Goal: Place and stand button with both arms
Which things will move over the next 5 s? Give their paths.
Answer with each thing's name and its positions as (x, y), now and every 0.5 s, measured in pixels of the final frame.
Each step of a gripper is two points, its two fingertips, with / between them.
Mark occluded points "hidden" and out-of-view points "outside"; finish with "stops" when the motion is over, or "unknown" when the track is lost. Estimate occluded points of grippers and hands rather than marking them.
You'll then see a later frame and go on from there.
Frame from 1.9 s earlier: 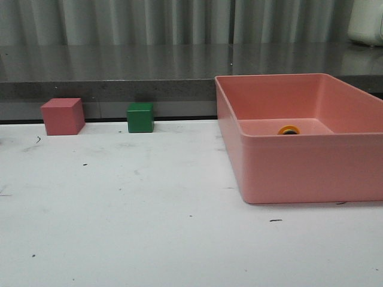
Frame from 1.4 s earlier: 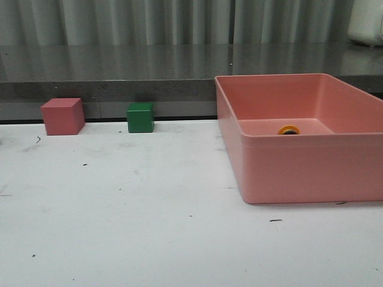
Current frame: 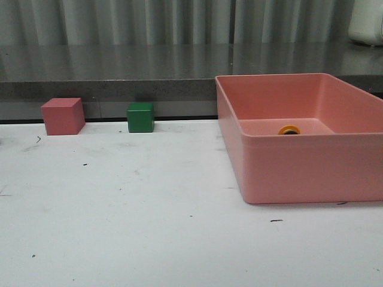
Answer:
yellow-capped push button: (293, 150) (293, 150) (293, 150) (293, 150) (293, 150) (293, 150) (293, 150) (292, 150) (291, 149) (294, 94) (295, 32)
robot's right gripper: outside outside outside outside (360, 15)/outside (291, 97)/(333, 101) (272, 125)/(310, 131) (273, 140)/(301, 144) (277, 140)/(297, 143) (278, 94)/(299, 98) (283, 19)/(305, 24)

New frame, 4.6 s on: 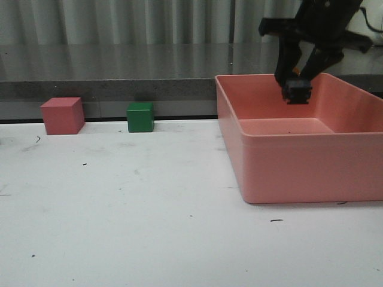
yellow-capped push button: (294, 84) (296, 23) (190, 51) (114, 102) (93, 153) (97, 179) (96, 181) stops
robot's right gripper: (279, 79)/(299, 83) (278, 15)/(300, 20) (180, 21)/(204, 29) (72, 98)/(102, 106) (76, 142)/(102, 149) (82, 172)/(108, 178) (77, 174)/(108, 181) (71, 121)/(93, 127) (100, 78)/(100, 78) (284, 51)/(284, 51) outside

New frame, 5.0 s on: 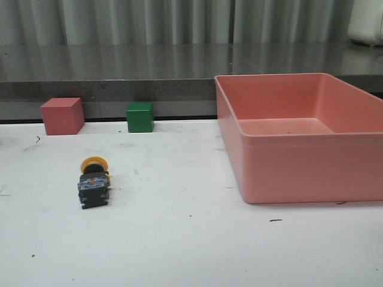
yellow-capped push button: (95, 182) (95, 182) (95, 182) (95, 182) (95, 182) (95, 182) (95, 182) (95, 182) (95, 182) (97, 182) (100, 173)
robot's left gripper: outside outside outside outside outside outside/(5, 72) (25, 135)/(79, 132) (50, 165)/(104, 161) (78, 185)/(127, 178) (87, 185)/(120, 180) (93, 183)/(115, 180)

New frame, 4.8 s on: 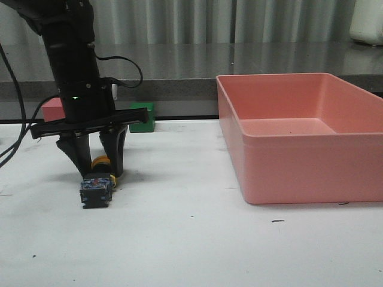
yellow-capped push button: (99, 182) (102, 163) (93, 135) (82, 104) (69, 73) (48, 63) (43, 85) (55, 118) (59, 152) (59, 164) (59, 167)
robot's left gripper: (92, 184)/(115, 181) (99, 167)/(120, 163) (95, 115)/(116, 114) (88, 86)/(109, 85) (66, 60)/(88, 57) (45, 51)/(67, 52) (33, 64)/(56, 66) (55, 112)/(76, 115) (59, 150)/(79, 153) (59, 161)/(79, 164) (59, 161)/(79, 164)

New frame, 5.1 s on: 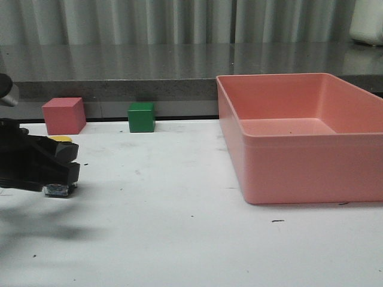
robot's left gripper: (59, 161)/(79, 164) (58, 160)/(81, 164) (46, 169)/(78, 174) (45, 155)/(78, 160) (36, 98)/(71, 100) (1, 39)/(38, 34) outside/(14, 9) outside outside stops

